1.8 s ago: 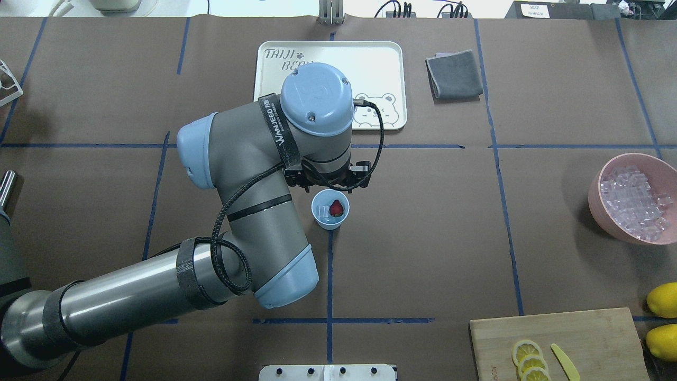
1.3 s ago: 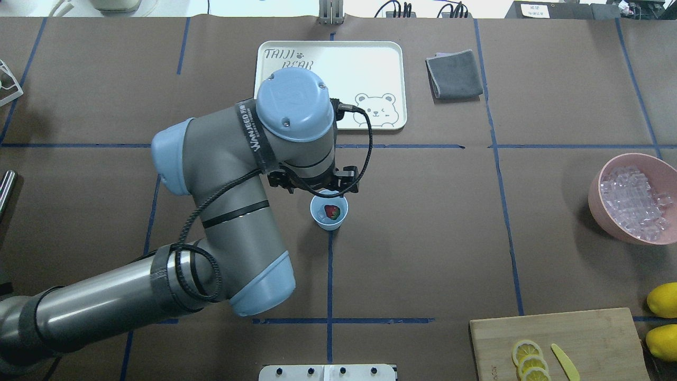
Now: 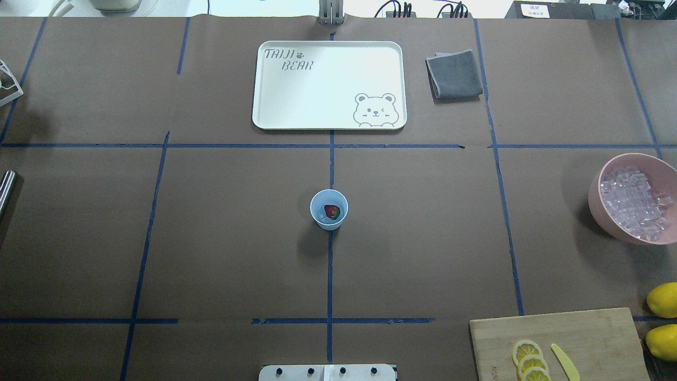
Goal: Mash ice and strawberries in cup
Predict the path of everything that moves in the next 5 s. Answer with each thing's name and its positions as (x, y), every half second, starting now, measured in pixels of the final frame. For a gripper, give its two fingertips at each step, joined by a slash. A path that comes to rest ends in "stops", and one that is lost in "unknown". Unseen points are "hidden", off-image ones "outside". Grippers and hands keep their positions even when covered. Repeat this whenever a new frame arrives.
steel muddler with black tip: (1, 205) (1, 205) (1, 205) (1, 205) (1, 205) (1, 205) (1, 205) (1, 205) (3, 205) (7, 204) (67, 170)
robot's left gripper: outside outside outside outside outside outside/(0, 192) outside/(14, 199) outside/(21, 204) (5, 199)/(19, 201) (14, 192)/(25, 194) (48, 151)/(57, 155)

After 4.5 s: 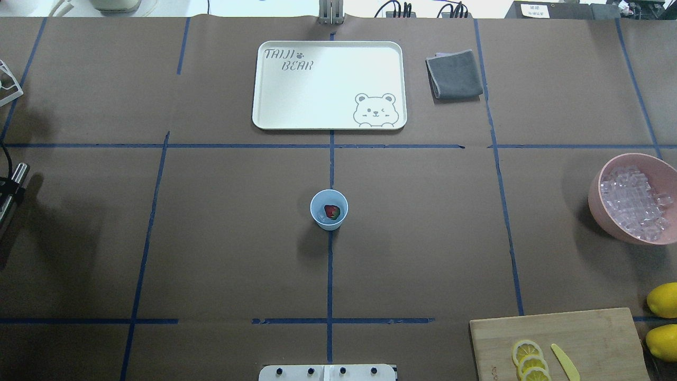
steel muddler with black tip: (7, 204) (68, 169) (128, 134) (192, 110) (268, 139) (318, 152) (329, 169) (335, 183) (339, 186) (340, 192) (340, 198)
robot's left gripper: (15, 192)/(25, 194) (49, 150)/(58, 154) (115, 88)/(123, 95) (208, 90)/(214, 99) (288, 120)/(294, 132) (324, 127)/(332, 140) (336, 152)/(344, 166) (343, 162)/(351, 175) (346, 166)/(353, 179) (347, 182)/(355, 195) (349, 185)/(356, 197)

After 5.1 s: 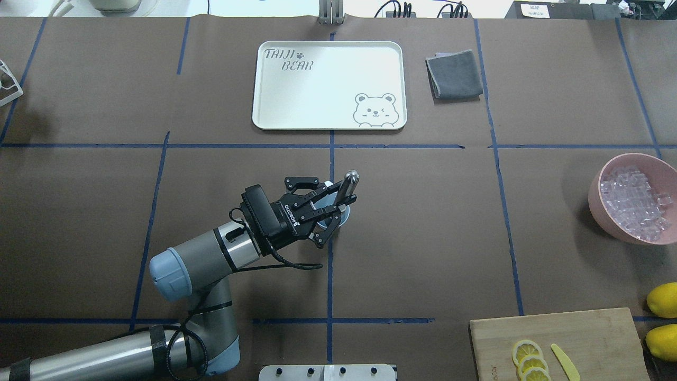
steel muddler with black tip: (341, 199) (343, 179) (345, 160) (338, 150) (295, 146) (225, 142) (125, 114) hidden hidden hidden hidden
robot's left gripper: (349, 183)/(357, 196) (350, 160)/(358, 174) (354, 137)/(363, 150) (351, 132)/(361, 145) (311, 127)/(321, 138) (251, 121)/(261, 131) (150, 92)/(162, 100) (33, 89)/(49, 90) outside/(1, 139) outside outside

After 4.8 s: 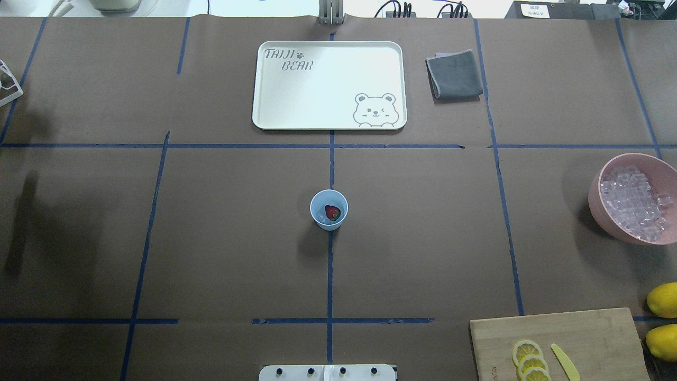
robot's left gripper: outside outside/(1, 179) outside/(19, 186) outside/(29, 183) outside outside outside outside outside outside outside

